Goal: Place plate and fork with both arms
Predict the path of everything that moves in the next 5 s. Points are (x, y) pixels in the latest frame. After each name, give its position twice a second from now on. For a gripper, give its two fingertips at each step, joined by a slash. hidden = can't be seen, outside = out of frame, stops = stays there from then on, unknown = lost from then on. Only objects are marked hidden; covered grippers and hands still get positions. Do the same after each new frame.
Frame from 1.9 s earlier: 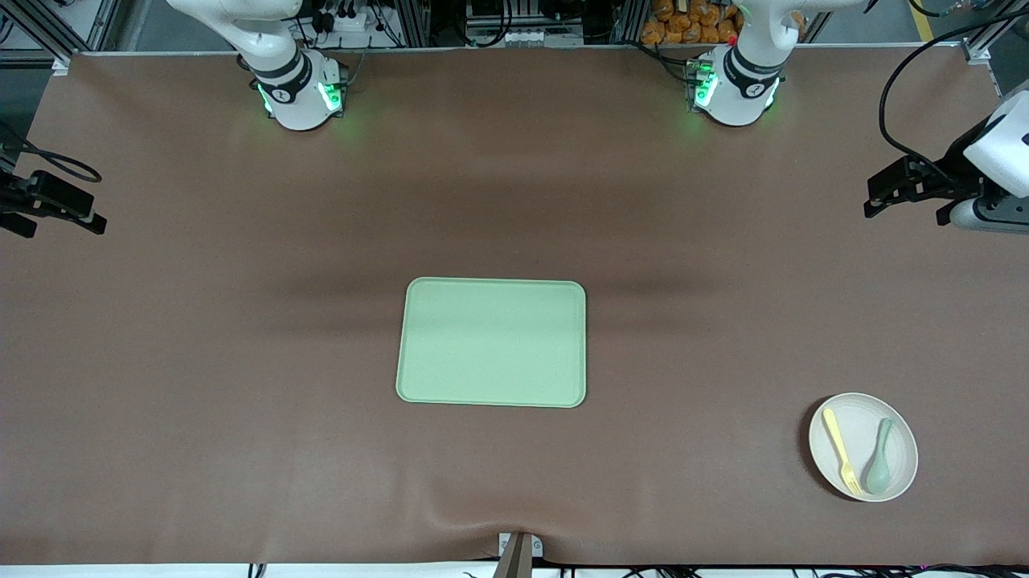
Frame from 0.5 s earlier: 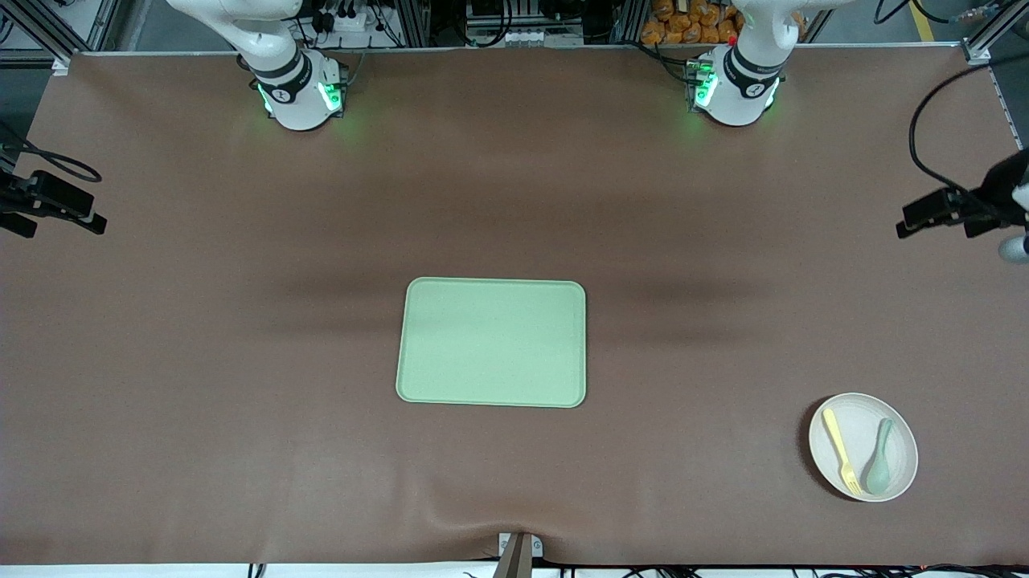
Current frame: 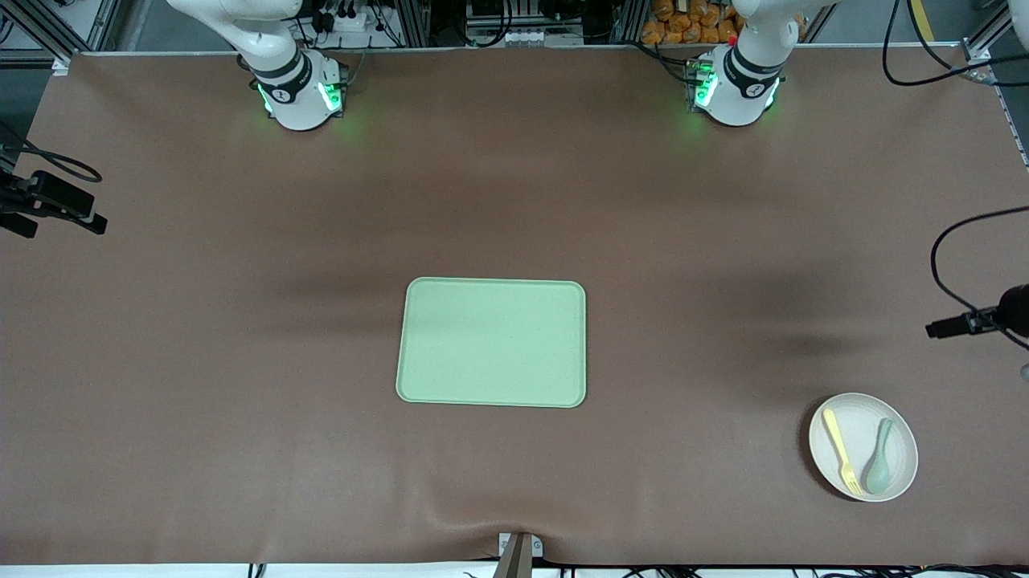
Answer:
round beige plate: (863, 446) (863, 446) (863, 446) (863, 446) (863, 446) (864, 447) (865, 447) (861, 449) (833, 452) (795, 451) (715, 433)
yellow fork: (842, 453) (842, 453) (842, 453) (842, 453) (842, 453) (843, 453) (845, 453) (842, 453) (813, 457) (776, 456) (698, 438)
pale green spoon: (879, 458) (879, 458) (879, 458) (879, 458) (879, 458) (880, 458) (883, 459) (879, 460) (851, 465) (814, 466) (734, 448)
robot's left gripper: (931, 329)/(982, 318) (932, 382)/(978, 370) (935, 414)/(985, 410) (925, 433)/(976, 431) (908, 447)/(952, 442) (903, 451)/(938, 445) (900, 454)/(909, 452) (909, 453)/(909, 453) (905, 462)/(905, 462) (836, 465)/(836, 465) (738, 445)/(738, 445)

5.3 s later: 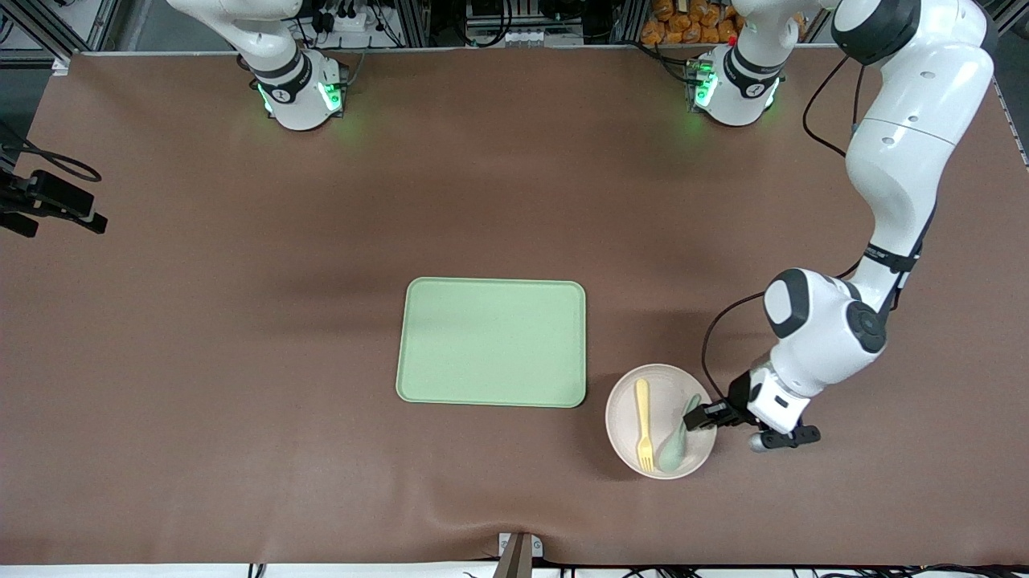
round beige plate: (661, 421) (602, 398) (546, 373) (528, 364) (514, 353) stops
yellow fork: (645, 425) (587, 402) (535, 378) (518, 371) (504, 359) stops
pale green spoon: (679, 435) (619, 411) (563, 384) (544, 374) (530, 362) stops
robot's left gripper: (700, 429)/(700, 429) (632, 403)/(632, 403) (584, 376)/(584, 376) (571, 368)/(571, 368) (553, 355)/(553, 355) (553, 354)/(553, 354) (541, 352)/(563, 349) (544, 366)/(585, 358) (617, 372)/(665, 361) (696, 358)/(751, 348) (763, 326)/(823, 317)
robot's right gripper: (37, 230)/(102, 227) (37, 230)/(102, 227) (37, 230)/(102, 226) (37, 230)/(102, 226) (36, 230)/(101, 226) (72, 240)/(135, 234) (115, 254)/(175, 245) (152, 275)/(212, 263) (243, 325)/(301, 315) (352, 364)/(405, 357) (383, 371)/(434, 364)

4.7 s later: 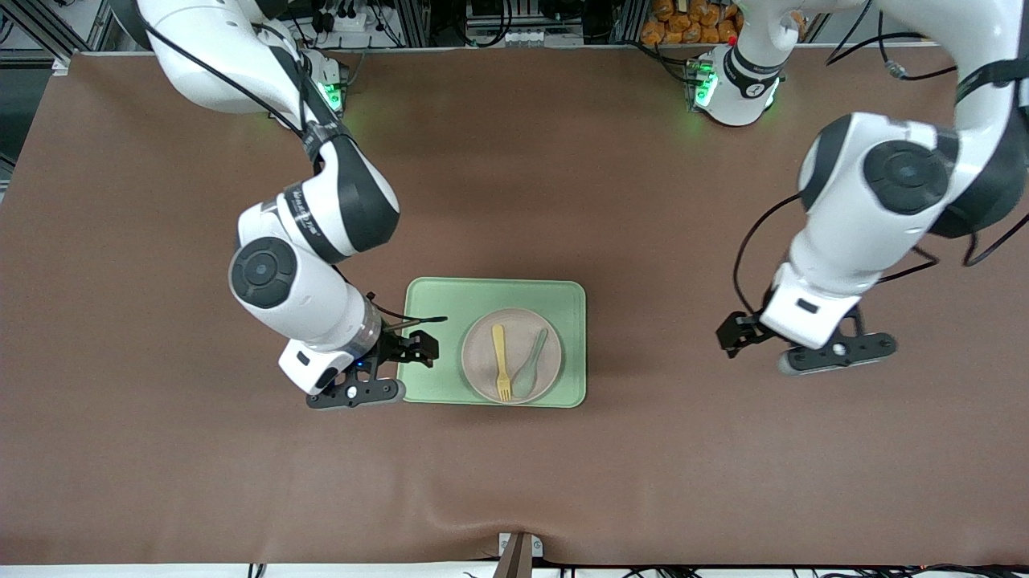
yellow fork: (502, 361) (502, 361) (502, 361) (502, 361) (502, 361) (502, 361) (501, 361) (500, 360) (499, 360) (475, 365) (449, 371)
robot's left gripper: (732, 351)/(789, 341) (782, 300)/(845, 292) (826, 230)/(893, 228) (867, 209)/(937, 210) (867, 184)/(939, 186) (868, 184)/(940, 186) (855, 180)/(928, 185) stops
robot's right gripper: (376, 369)/(428, 362) (400, 379)/(449, 371) (445, 369)/(490, 361) (469, 368)/(500, 364) (481, 365)/(510, 361) (480, 367)/(507, 362) (483, 365)/(510, 359) (489, 363)/(505, 360) (493, 363)/(497, 362) (482, 369)/(486, 369) (442, 374)/(447, 373)

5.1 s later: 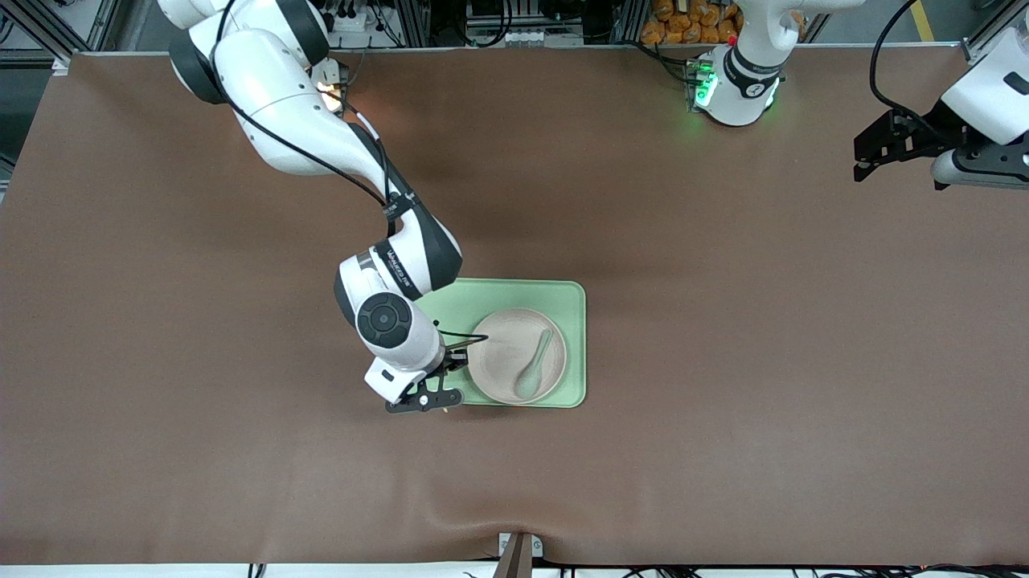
robot's right gripper: (438, 371)/(443, 370) (431, 359)/(436, 358) (428, 354)/(444, 351) (414, 356)/(453, 351) (374, 366)/(422, 363) (351, 363)/(400, 360) (285, 364)/(338, 364) (188, 339)/(243, 347) (102, 293)/(162, 299) (73, 221)/(135, 227) (74, 202)/(137, 207)

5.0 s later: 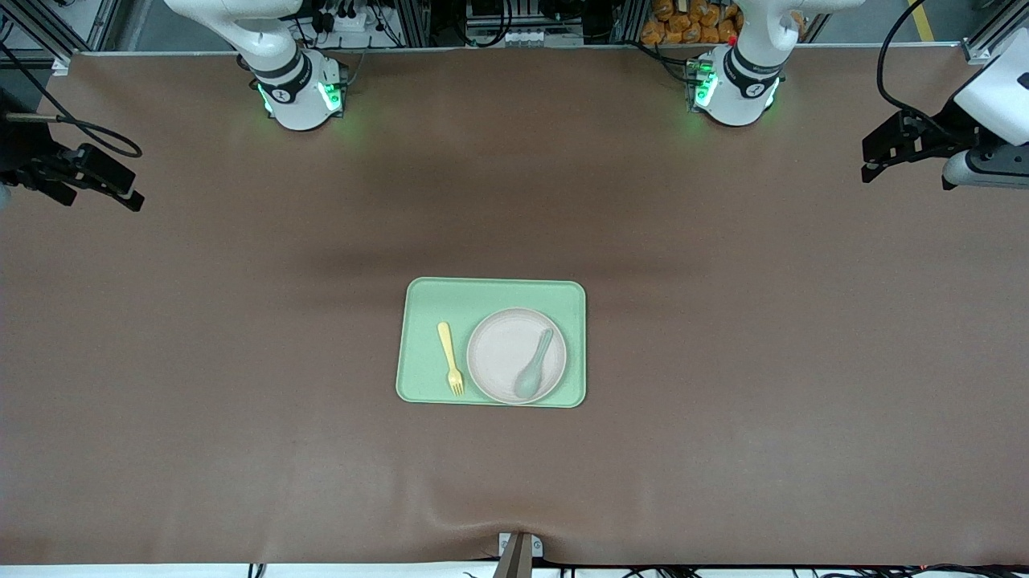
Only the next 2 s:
robot's right gripper: (75, 200)/(138, 205) (52, 219)/(119, 227) stops

